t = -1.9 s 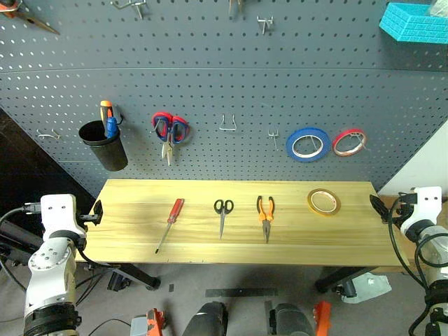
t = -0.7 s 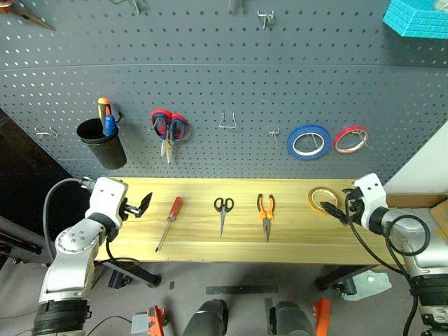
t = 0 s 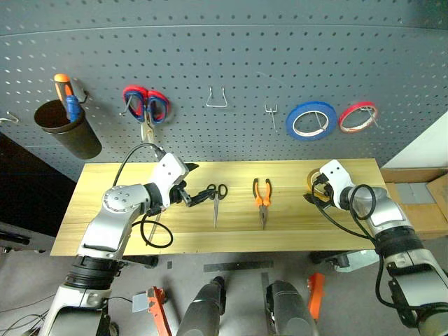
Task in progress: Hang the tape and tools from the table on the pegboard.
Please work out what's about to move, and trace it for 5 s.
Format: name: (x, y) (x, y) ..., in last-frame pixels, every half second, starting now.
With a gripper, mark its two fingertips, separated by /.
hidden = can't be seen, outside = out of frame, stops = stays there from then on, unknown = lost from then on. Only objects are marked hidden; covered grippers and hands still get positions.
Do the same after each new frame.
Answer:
yellow tape roll: (322, 182) (321, 177) (318, 177) (310, 172) (292, 152) (274, 131) (267, 121) (267, 118) (257, 116) (247, 116) (246, 116)
orange-handled pliers: (262, 201) (260, 198) (260, 197) (262, 196) (261, 196) (259, 195) (259, 195) (257, 194) (252, 195) (248, 195) (245, 193)
small black scissors: (216, 200) (213, 197) (213, 196) (215, 195) (214, 195) (212, 195) (212, 195) (210, 195) (204, 196) (200, 197) (199, 197)
red screwdriver: (158, 208) (154, 206) (153, 205) (155, 204) (155, 205) (155, 205) (155, 205) (153, 205) (146, 208) (143, 210) (142, 211)
left gripper: (199, 165)/(215, 190) (211, 173)/(224, 200) (209, 178)/(221, 207) (198, 176)/(212, 204) (189, 170)/(206, 195) (180, 164)/(200, 186) (180, 161)/(200, 184) (165, 187)/(180, 214) (165, 189)/(177, 217) (166, 186)/(178, 214) (167, 184)/(178, 212)
right gripper: (304, 195)/(323, 181) (306, 194)/(324, 181) (310, 193)/(322, 184) (306, 187)/(312, 183) (285, 171)/(290, 165) (265, 154)/(268, 147) (260, 155)/(267, 139) (242, 186)/(262, 174) (243, 203)/(264, 195) (244, 204)/(258, 200) (245, 202)/(253, 200)

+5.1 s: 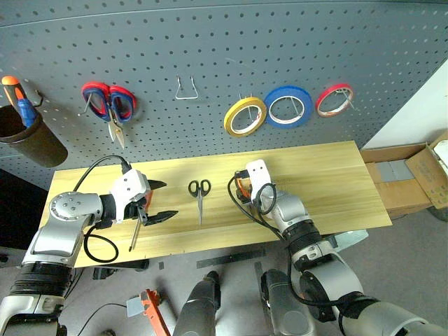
yellow tape roll: (246, 116) (246, 116) (247, 116) (251, 116) (254, 116) (256, 116) (258, 116) (259, 116) (263, 116) (266, 117) (269, 117)
orange-handled pliers: (245, 193) (242, 192) (221, 156) (196, 111) (171, 66) (168, 45) (169, 35) (175, 29) (178, 38) (177, 39) (170, 45)
small black scissors: (199, 197) (199, 197) (200, 196) (201, 196) (202, 195) (203, 195) (205, 195) (206, 195) (207, 194) (210, 194) (212, 193)
red screwdriver: (142, 211) (142, 211) (143, 210) (144, 209) (145, 208) (146, 207) (148, 206) (148, 205) (150, 205) (153, 203) (154, 202)
left gripper: (167, 184)/(178, 211) (169, 184)/(181, 211) (161, 179)/(177, 203) (152, 169)/(173, 190) (143, 158)/(169, 176) (142, 150)/(170, 168) (142, 148)/(170, 166) (140, 145)/(169, 165) (136, 142)/(166, 161) (128, 139)/(160, 157) (125, 135)/(158, 153)
right gripper: (245, 202)/(253, 200) (243, 200)/(251, 197) (222, 169)/(233, 162) (197, 129)/(212, 118) (172, 90)/(190, 74) (162, 63)/(187, 49) (159, 51)/(189, 35) (162, 41)/(191, 24) (168, 52)/(194, 35) (168, 53)/(193, 35) (162, 64)/(188, 40)

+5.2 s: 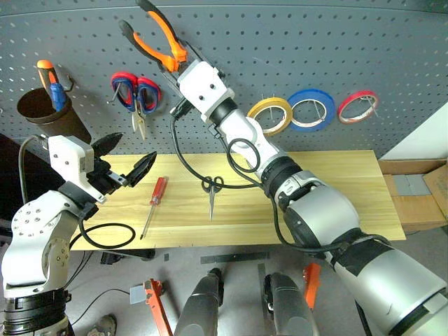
yellow tape roll: (270, 117) (267, 116) (266, 116) (265, 116) (267, 115) (270, 114) (273, 114) (272, 114) (258, 112) (252, 111) (251, 112)
orange-handled pliers: (167, 48) (166, 38) (168, 45) (166, 21) (167, 27) (174, 44) (197, 59) (211, 67) (196, 72) (189, 73) (187, 74)
small black scissors: (212, 193) (210, 193) (209, 192) (209, 192) (210, 191) (211, 190) (214, 189) (213, 190) (205, 191) (201, 192) (200, 192)
red screwdriver: (155, 202) (152, 201) (152, 201) (152, 201) (152, 199) (153, 198) (156, 196) (155, 197) (147, 201) (143, 204) (142, 204)
left gripper: (123, 134)/(157, 151) (122, 130)/(157, 148) (125, 131)/(158, 149) (130, 132)/(162, 150) (130, 131)/(163, 149) (130, 131)/(164, 149) (133, 130)/(167, 148) (142, 131)/(173, 147) (154, 146)/(184, 159) (162, 183)/(192, 190) (173, 207)/(202, 208)
right gripper: (160, 68)/(186, 43) (158, 53)/(187, 31) (160, 63)/(186, 40) (155, 38)/(185, 11) (157, 43)/(185, 19) (166, 60)/(191, 38) (191, 75)/(213, 55) (210, 86)/(235, 67) (224, 108)/(257, 80) (245, 149)/(269, 118) (256, 204)/(270, 174)

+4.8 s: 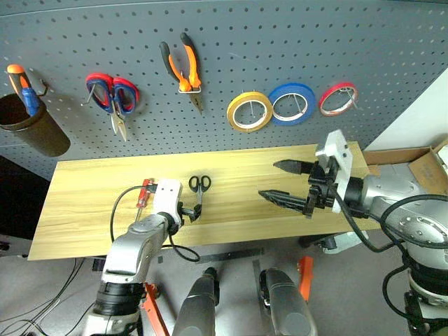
yellow tape roll: (250, 111) (253, 112) stops
orange-handled pliers: (186, 74) (190, 74) (191, 74) (190, 74) (190, 74) (197, 73) stops
small black scissors: (199, 192) (202, 192) (196, 188) (183, 178) (169, 169) (114, 121) (100, 115) (104, 115) (110, 113) (113, 112) (116, 111)
left gripper: (166, 208)/(198, 209) (183, 204)/(207, 205) (190, 198)/(198, 198) (177, 186)/(184, 186) (165, 174)/(170, 175) (113, 132)/(119, 132) (99, 126)/(106, 127) (104, 126)/(111, 127) (110, 123)/(117, 124) (104, 135)/(135, 136) (96, 193)/(137, 191)
right gripper: (258, 192)/(273, 164) (254, 222)/(264, 190) (253, 225)/(262, 192) (254, 219)/(263, 185) (255, 212)/(264, 178) (254, 202)/(261, 167) (250, 193)/(257, 158) (243, 182)/(252, 145) (238, 171)/(249, 134) (238, 164)/(250, 127) (232, 178)/(247, 152)

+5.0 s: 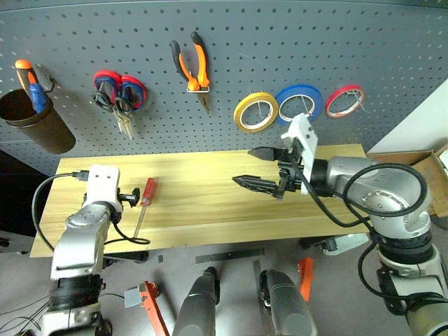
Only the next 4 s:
yellow tape roll: (256, 112) (252, 112) (249, 112) (254, 112) (260, 112) (258, 112) (255, 112) (255, 114) (250, 122)
orange-handled pliers: (195, 73) (189, 73) (186, 74) (192, 73) (200, 72) (196, 72) (192, 73) (194, 75) (193, 87)
small black scissors: (116, 111) (106, 114) (105, 114) (109, 111) (122, 108) (116, 108) (109, 107) (114, 109) (119, 118)
red screwdriver: (146, 203) (142, 204) (131, 209) (84, 153) (3, 45) hidden (7, 91) hidden (41, 121)
left gripper: (96, 193)/(137, 191) (117, 200)/(146, 199) (125, 205)/(136, 205) (83, 138)/(90, 139) (0, 14)/(6, 15) (0, 28)/(0, 28) (0, 53)/(0, 54) (10, 33)/(63, 35) (117, 110)/(165, 118)
right gripper: (232, 178)/(247, 152) (229, 179)/(246, 154) (230, 179)/(247, 152) (231, 172)/(247, 142) (232, 162)/(244, 127) (230, 151)/(244, 116) (227, 139)/(243, 104) (234, 136)/(249, 101) (251, 145)/(267, 113)

